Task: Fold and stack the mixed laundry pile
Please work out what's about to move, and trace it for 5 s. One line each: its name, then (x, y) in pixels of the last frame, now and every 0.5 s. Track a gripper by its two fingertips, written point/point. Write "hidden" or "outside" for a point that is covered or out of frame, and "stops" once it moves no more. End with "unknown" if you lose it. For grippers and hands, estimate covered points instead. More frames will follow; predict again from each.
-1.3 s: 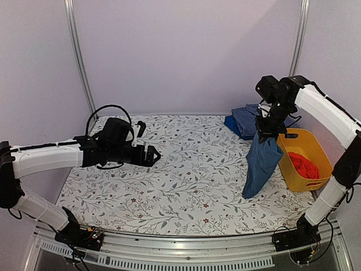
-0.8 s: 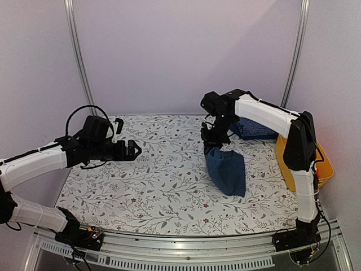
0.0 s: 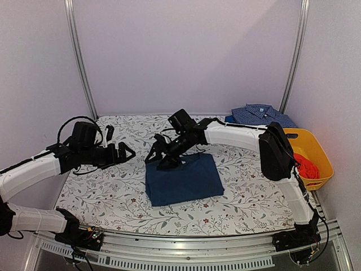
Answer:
dark blue T-shirt: (183, 180) (183, 180) (181, 180) (179, 181) (178, 181) (178, 181) (178, 180) (178, 181) (179, 182) (180, 175) (190, 150)
robot's left gripper: (119, 160)/(135, 154) (157, 171)/(167, 169) (150, 184)/(159, 180) (142, 163)/(155, 162) (193, 188)/(198, 199) (205, 203)/(207, 211) (207, 199)/(207, 199) (211, 191)/(211, 191) (209, 192)/(209, 192) (204, 186)/(208, 196) (171, 165)/(186, 182)
robot's right gripper: (146, 162)/(157, 169) (191, 147)/(198, 154) (190, 186)/(198, 191) (188, 177)/(196, 182) (218, 179)/(226, 187) (223, 184)/(230, 195) (218, 181)/(227, 196) (206, 181)/(213, 195) (201, 176)/(204, 188) (196, 177)/(196, 179) (195, 132)/(196, 133)

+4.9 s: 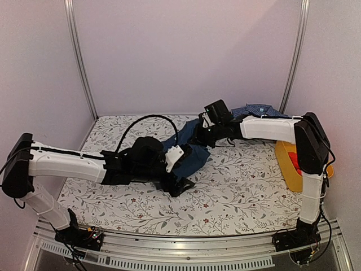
dark blue T-shirt: (183, 155) (210, 136) (233, 120) (241, 109) (246, 106) (251, 109) (256, 112) (261, 115) stops
robot's left gripper: (180, 167)/(194, 185) (161, 171)/(178, 185) (160, 175)/(177, 189) (164, 175)/(181, 189) (165, 176)/(182, 190) (164, 174)/(181, 188) (163, 176)/(181, 190) (164, 176)/(181, 189) (142, 149)/(162, 151) (110, 120)/(128, 115) (126, 158)/(145, 157)
robot's right gripper: (189, 142)/(190, 142) (221, 123)/(222, 123) (240, 105)/(241, 104) (247, 93)/(248, 92) (255, 90)/(256, 89) (265, 98)/(266, 97) (273, 108)/(274, 108) (279, 104)/(289, 104) (281, 95)/(294, 97) (249, 89)/(265, 91) (220, 155)/(236, 156)

